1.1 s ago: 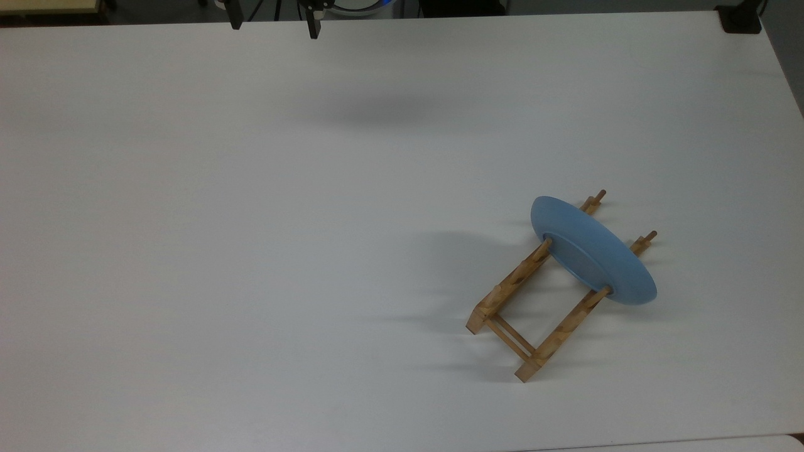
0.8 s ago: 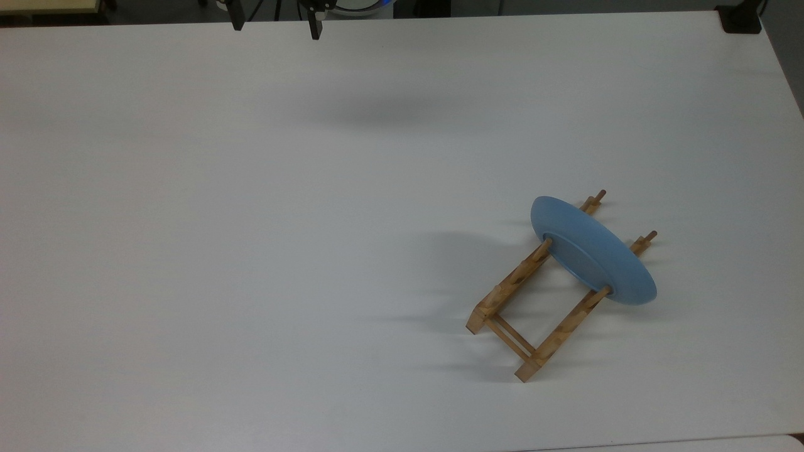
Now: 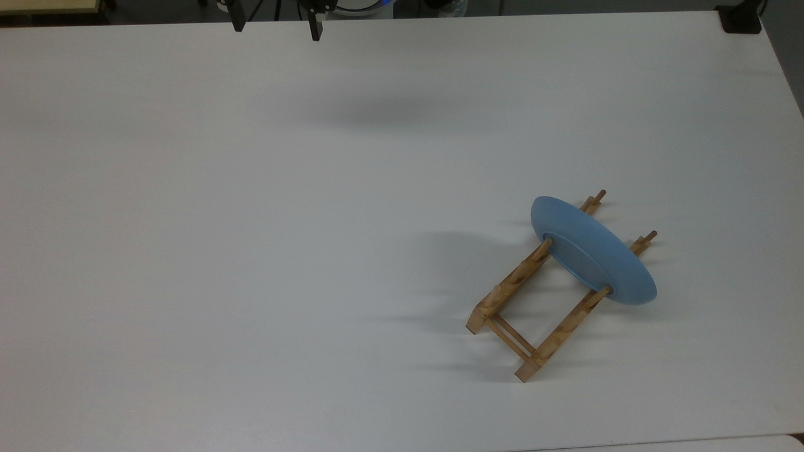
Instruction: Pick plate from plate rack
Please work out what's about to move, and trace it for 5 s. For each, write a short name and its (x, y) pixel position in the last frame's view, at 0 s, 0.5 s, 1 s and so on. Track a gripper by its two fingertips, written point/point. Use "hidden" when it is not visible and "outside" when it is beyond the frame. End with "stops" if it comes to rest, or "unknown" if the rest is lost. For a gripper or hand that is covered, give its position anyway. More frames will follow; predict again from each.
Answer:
blue plate: (593, 250) (593, 250) (593, 250) (593, 250) (593, 250) (593, 250) (593, 250) (593, 250) (593, 250) (618, 264) (602, 222)
gripper: (245, 30)/(314, 39) (246, 31)/(315, 39) (245, 39)/(318, 35) (257, 44)/(329, 39) (307, 55)/(381, 45) (396, 123)/(471, 111) (480, 185)/(554, 174) (524, 218)/(593, 209) (549, 240)/(585, 236) (571, 235)/(578, 234) (554, 186)/(560, 186)

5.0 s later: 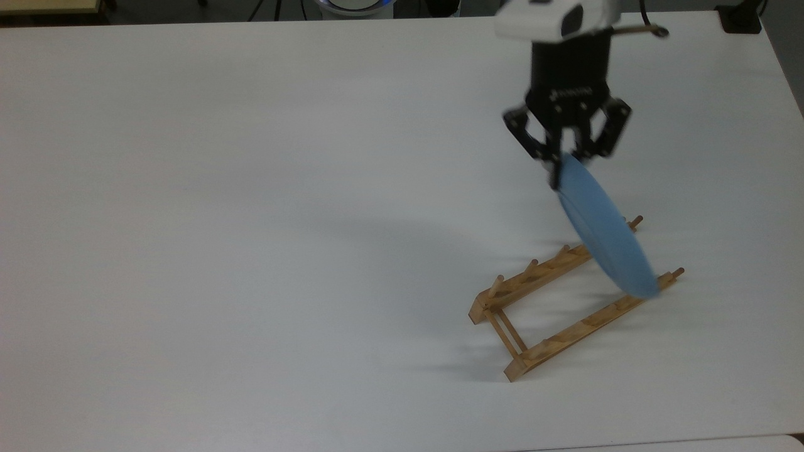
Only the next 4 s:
blue plate: (607, 226) (478, 119) (332, 79) (279, 96) (282, 137) (286, 141) (287, 147) stops
gripper: (558, 190)/(564, 189) (427, 76)/(433, 75) (275, 57)/(280, 56) (232, 93)/(237, 91) (236, 140)/(240, 139) (227, 149)/(254, 142) (194, 143)/(247, 132) (190, 100)/(248, 107) (220, 31)/(283, 46)

